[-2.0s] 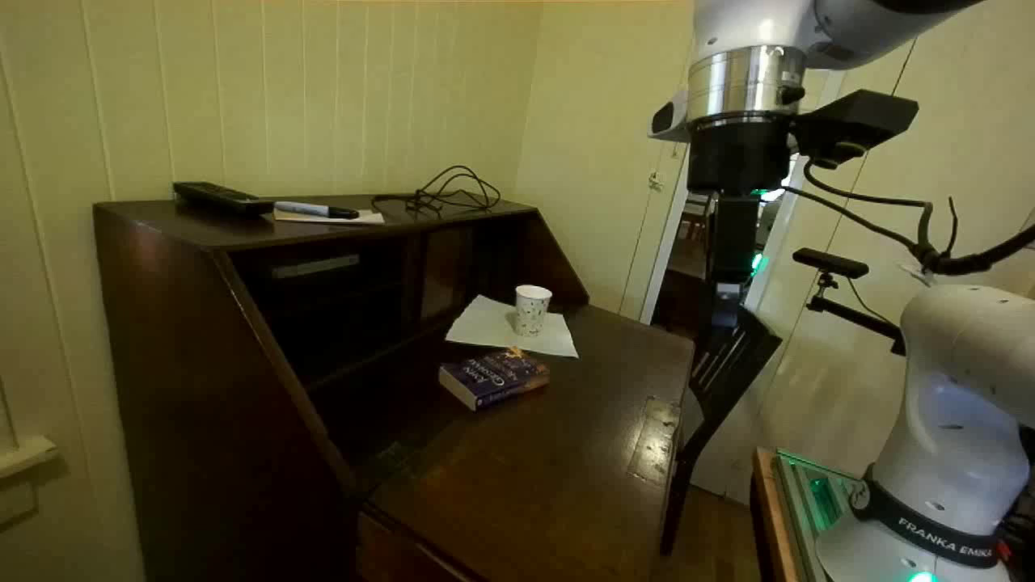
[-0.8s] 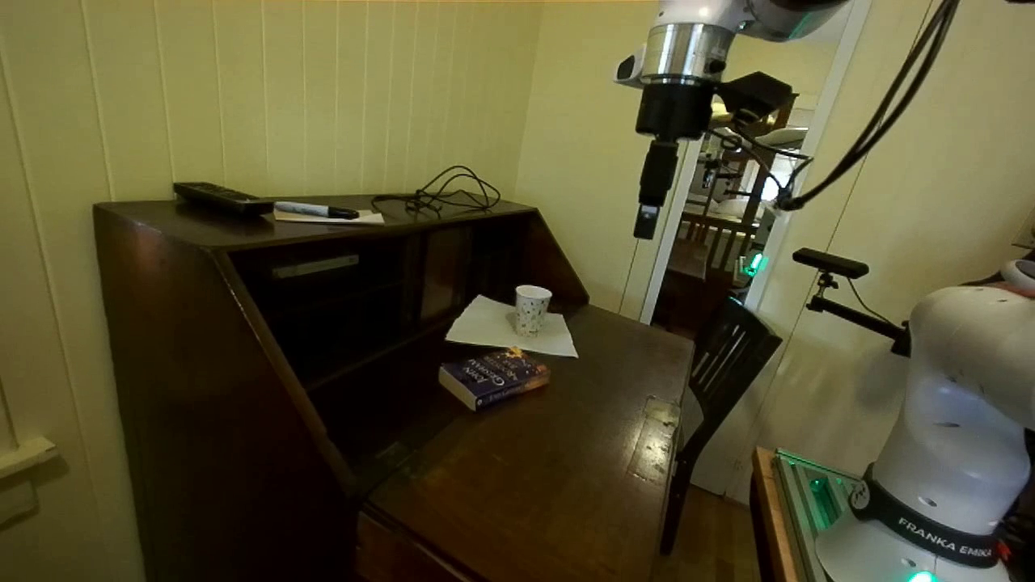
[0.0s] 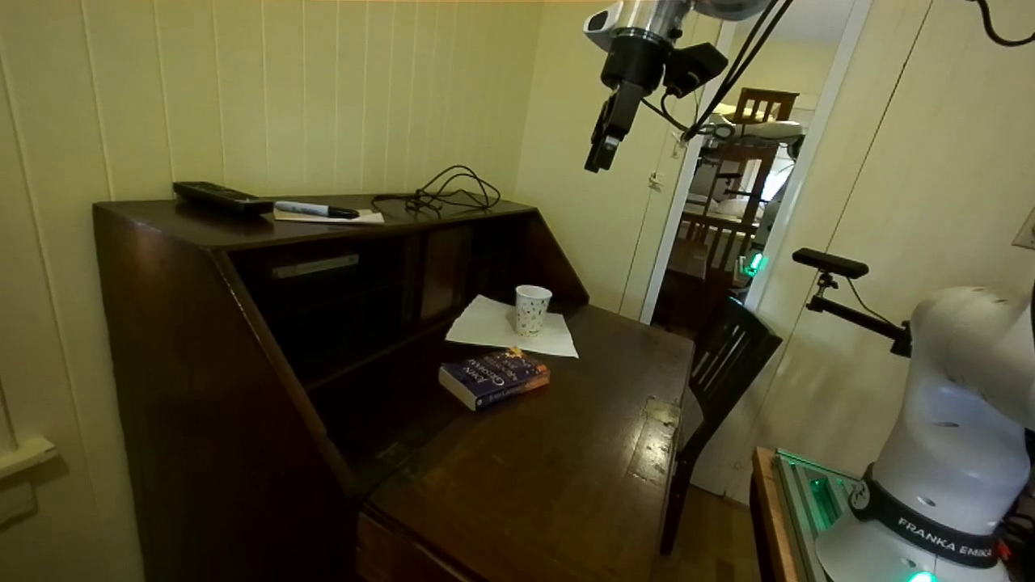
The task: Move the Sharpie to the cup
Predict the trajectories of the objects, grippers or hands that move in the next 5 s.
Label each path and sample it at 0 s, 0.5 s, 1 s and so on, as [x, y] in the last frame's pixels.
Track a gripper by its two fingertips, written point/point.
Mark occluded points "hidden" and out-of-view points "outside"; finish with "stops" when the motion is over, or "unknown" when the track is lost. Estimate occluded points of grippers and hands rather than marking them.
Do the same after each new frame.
gripper: [592, 171]/[600, 169] [592, 171]/[600, 169] [572, 159]/[579, 159] [496, 115]/[505, 124] [463, 126]/[471, 133] [446, 121]/[450, 130] [402, 127]/[396, 136] [394, 148]/[380, 155] [383, 142]/[367, 150] [369, 180]/[353, 191] [357, 200]/[341, 210]

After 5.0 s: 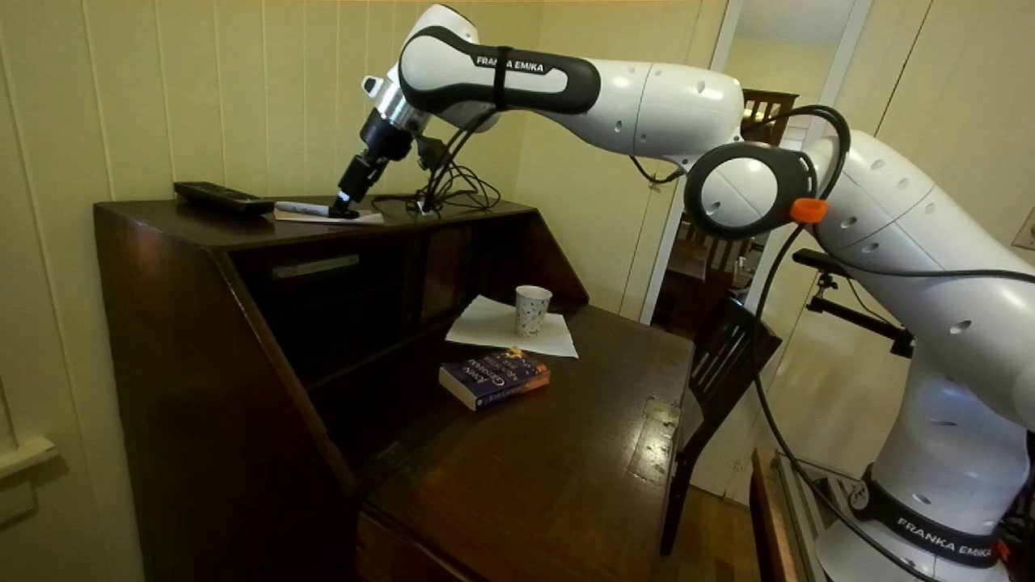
black and gray Sharpie marker: [317, 210] [317, 210] [315, 205] [326, 177] [427, 154] [496, 192] [532, 213] [547, 215] [550, 244] [554, 261] [552, 276]
gripper: [357, 200]/[341, 210] [353, 213]/[343, 217] [350, 212]/[345, 213] [360, 183]/[355, 185] [458, 144]/[455, 147] [524, 180]/[522, 184] [553, 196]/[552, 200] [565, 194]/[565, 199] [566, 223]/[568, 228] [565, 238]/[567, 242] [565, 252]/[568, 256]

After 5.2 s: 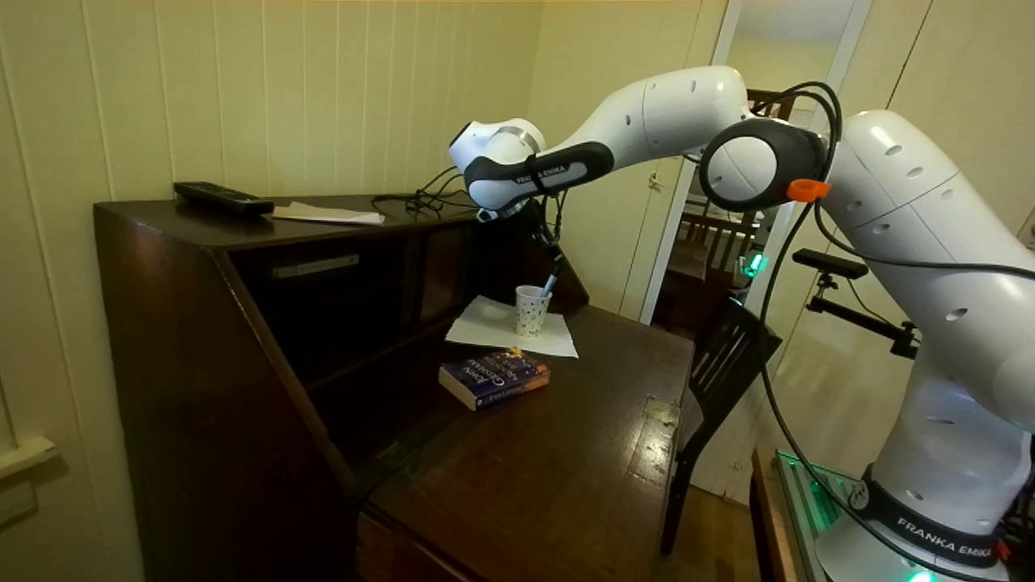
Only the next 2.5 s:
black and gray Sharpie marker: [550, 283] [543, 285] [537, 287] [532, 291] [532, 299] [532, 308]
gripper: [562, 259]/[565, 263] [551, 265]/[554, 268] [542, 263]/[547, 266] [539, 266]/[545, 270] [542, 246]/[556, 257] [570, 200]/[582, 206]

